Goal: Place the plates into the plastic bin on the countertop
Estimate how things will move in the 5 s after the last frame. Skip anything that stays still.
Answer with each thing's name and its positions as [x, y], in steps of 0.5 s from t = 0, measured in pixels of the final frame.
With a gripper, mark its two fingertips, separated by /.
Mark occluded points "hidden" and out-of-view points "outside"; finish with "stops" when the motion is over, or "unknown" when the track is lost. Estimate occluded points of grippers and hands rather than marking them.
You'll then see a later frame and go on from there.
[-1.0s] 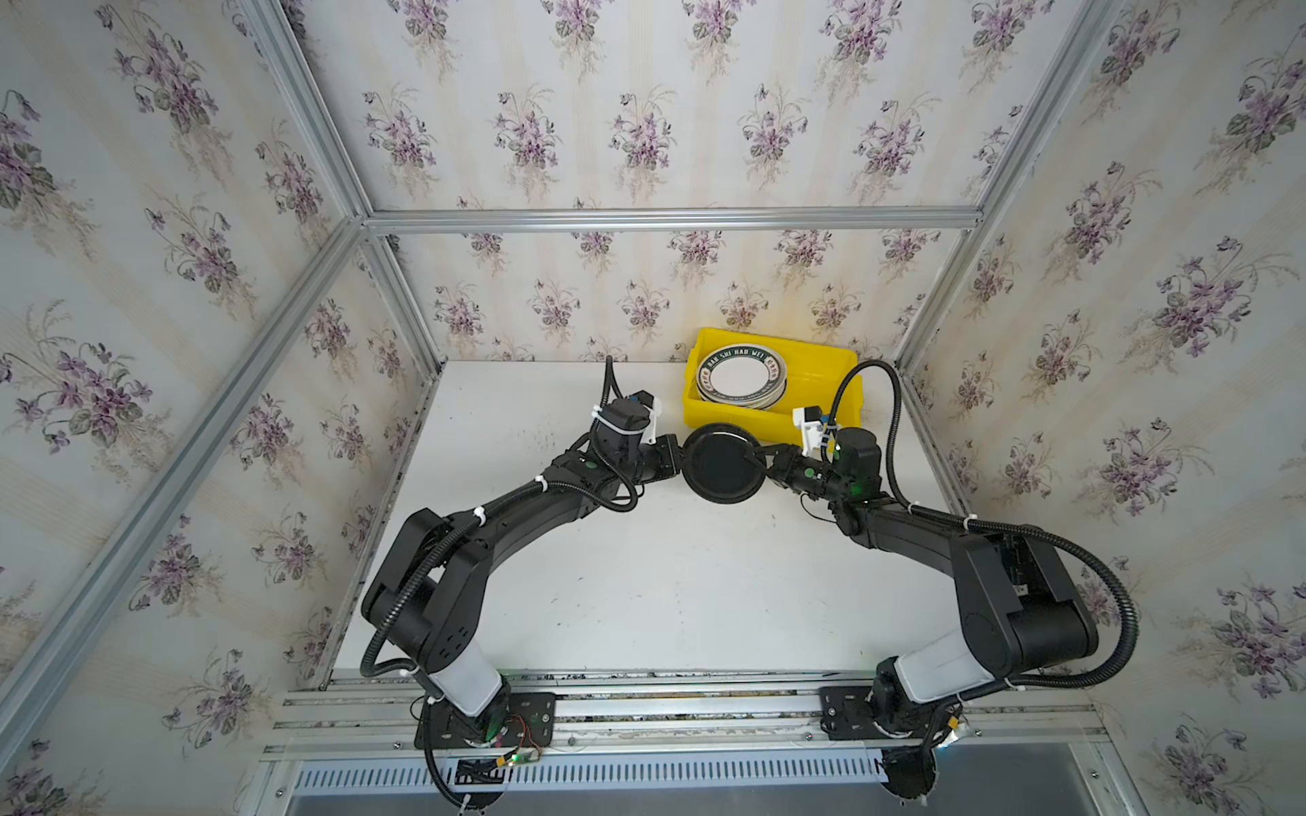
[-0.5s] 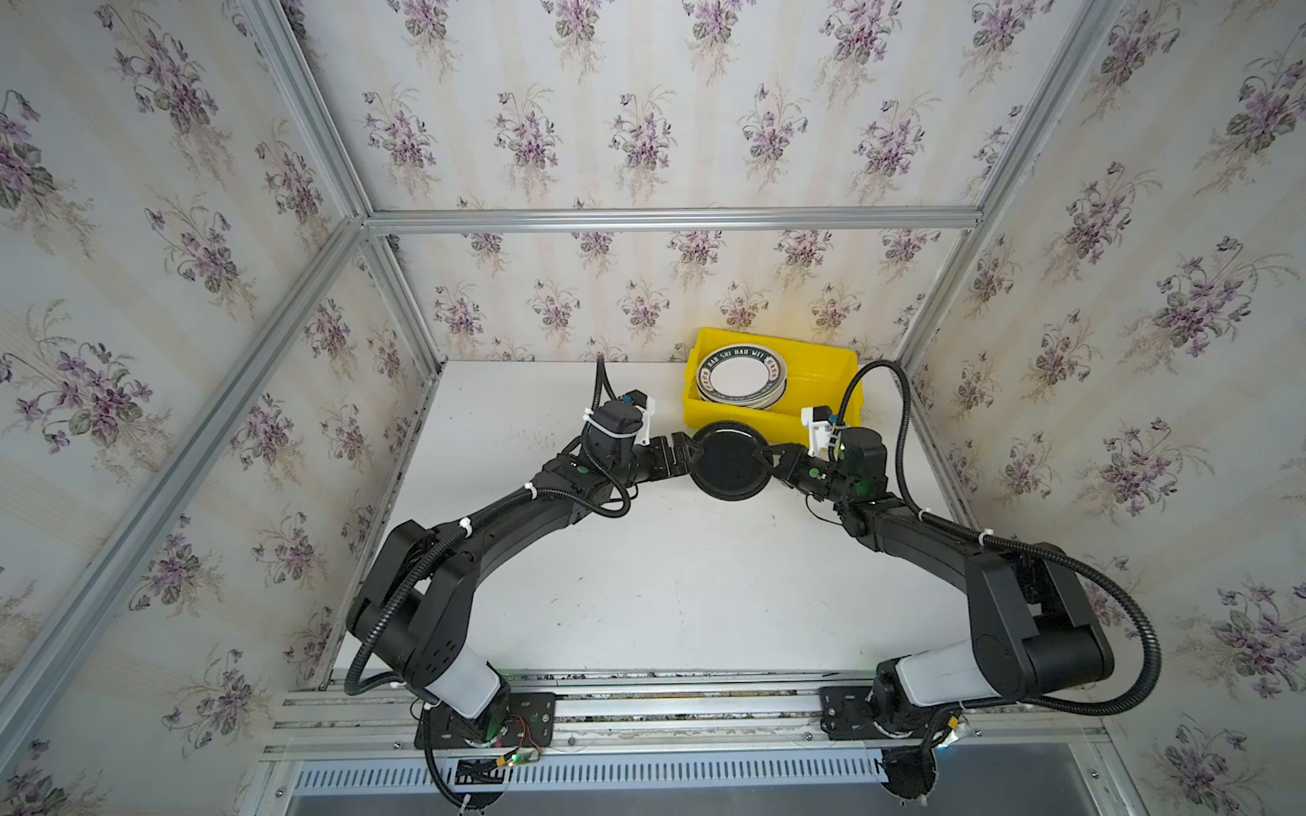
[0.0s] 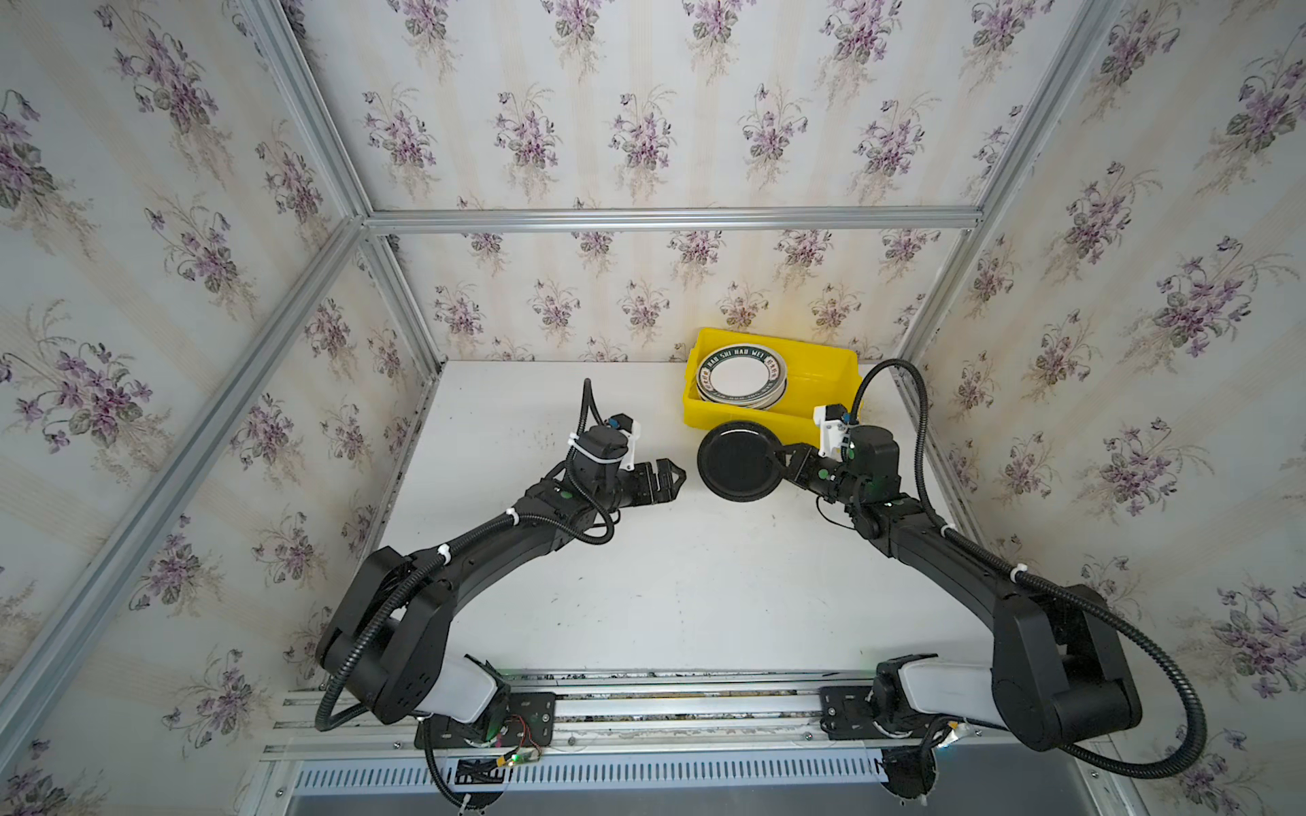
black plate: [741, 461] [749, 420] [753, 386] [757, 377] [737, 375] stops
robot's left gripper: [643, 482]/[684, 476] [637, 496]/[677, 499] [635, 496]/[676, 499] [631, 496]/[670, 497] [630, 498]/[669, 497] [629, 498]/[667, 495] [620, 491]/[658, 488] [526, 467]/[578, 465] [492, 471]/[548, 467] [479, 485]/[535, 479] [467, 477]/[521, 467]
robot's right gripper: [768, 450]/[771, 452] [775, 407]/[779, 409] [781, 376]/[785, 378] [781, 368]/[785, 369] [761, 363]/[790, 376] [786, 390]/[829, 403] [821, 431]/[875, 437] [846, 471]/[901, 482] stops

